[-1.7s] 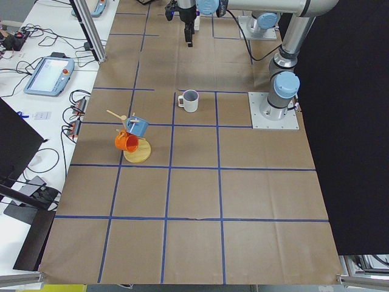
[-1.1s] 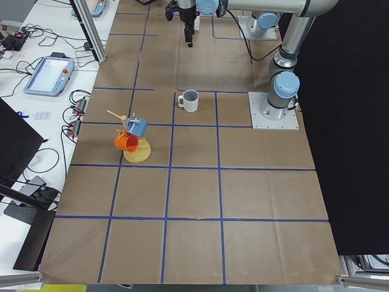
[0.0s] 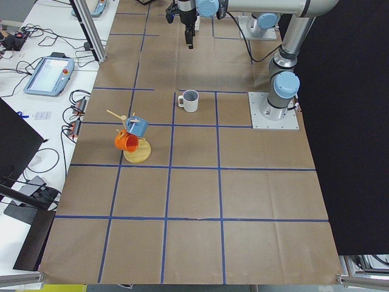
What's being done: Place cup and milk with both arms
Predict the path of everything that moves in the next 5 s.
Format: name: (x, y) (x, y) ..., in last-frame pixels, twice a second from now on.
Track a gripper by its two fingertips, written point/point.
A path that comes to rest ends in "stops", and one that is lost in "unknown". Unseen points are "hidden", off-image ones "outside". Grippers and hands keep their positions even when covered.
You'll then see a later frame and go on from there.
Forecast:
white mug: (190, 101) (190, 101) (190, 101) (190, 101) (190, 101) (190, 101) (187, 99) (183, 95) (171, 80) (160, 65) (152, 56)
robot's left gripper: (191, 49)/(193, 37) (188, 65)/(190, 52) (182, 85)/(184, 72) (185, 102)/(187, 89) (187, 107)/(188, 94) (188, 107)/(189, 98) (189, 105)/(189, 102) (183, 97)/(183, 96) (167, 70)/(167, 70) (153, 57)/(153, 57) (151, 58)/(151, 58)

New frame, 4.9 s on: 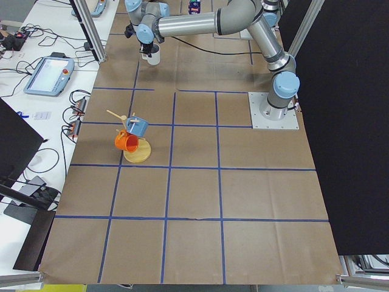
blue and white milk carton: (194, 14) (194, 14) (194, 14) (194, 14) (194, 14) (194, 14) (194, 14) (193, 14) (193, 13) (189, 8) (177, 9)
robot's left gripper: (151, 57)/(151, 56) (149, 60)/(150, 60) (148, 63)/(151, 60) (152, 52)/(159, 42) (173, 35)/(178, 24) (199, 43)/(202, 31) (198, 44)/(201, 32) stops
robot's right gripper: outside outside outside outside outside outside (195, 5)/outside (194, 7)/outside (193, 6)/(193, 2) outside outside

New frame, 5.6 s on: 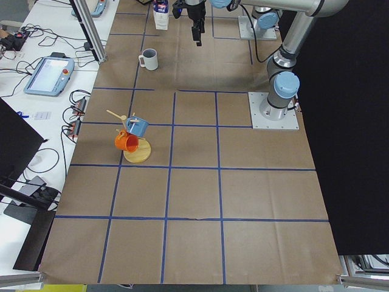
blue and white milk carton: (161, 12) (157, 26) (152, 40) stops
robot's right gripper: (160, 3)/outside (147, 24)/(148, 20) (148, 33)/(150, 29) (149, 34)/(150, 30) (148, 35)/(150, 30) (145, 30)/(147, 21) (153, 13)/(154, 3) outside outside outside outside

